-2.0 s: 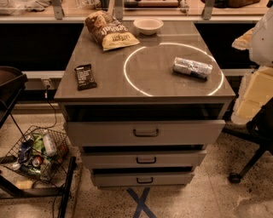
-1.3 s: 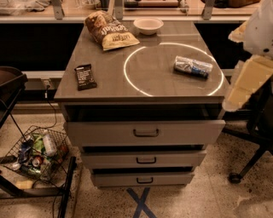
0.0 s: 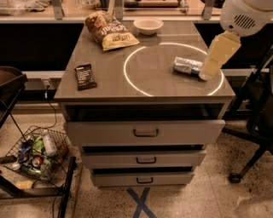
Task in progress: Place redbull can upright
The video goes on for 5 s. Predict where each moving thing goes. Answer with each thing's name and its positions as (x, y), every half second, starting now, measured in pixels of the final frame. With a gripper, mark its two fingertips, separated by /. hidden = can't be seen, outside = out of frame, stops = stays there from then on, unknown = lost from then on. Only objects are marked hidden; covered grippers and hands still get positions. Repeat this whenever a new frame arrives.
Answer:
robot gripper with yellow fingers: (204, 77)/(223, 20) (200, 73)/(210, 17) (190, 65)/(201, 17) (182, 65)/(192, 23) (178, 69)/(188, 32) (178, 76)/(188, 41) (181, 79)/(190, 49) (182, 79)/(190, 52) (183, 78)/(190, 55) (184, 75)/(189, 59) (185, 74)/(189, 60)

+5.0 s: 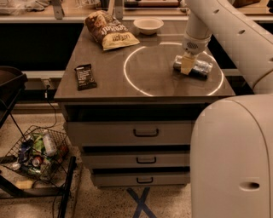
silver and blue Red Bull can: (193, 66) (197, 63) (210, 55) (218, 44) (223, 32) (218, 29) (210, 34) (206, 39) (200, 46) (195, 55) (190, 60)
robot gripper with yellow fingers: (185, 74)/(189, 60) (188, 70)/(193, 57) (200, 61)/(205, 48) (207, 49)/(210, 37) (213, 35)/(215, 23) (208, 32)/(211, 21) (202, 35)/(205, 26) (199, 39)/(202, 31) (194, 46)/(197, 39) (187, 56)/(191, 47) (183, 60)/(186, 52)

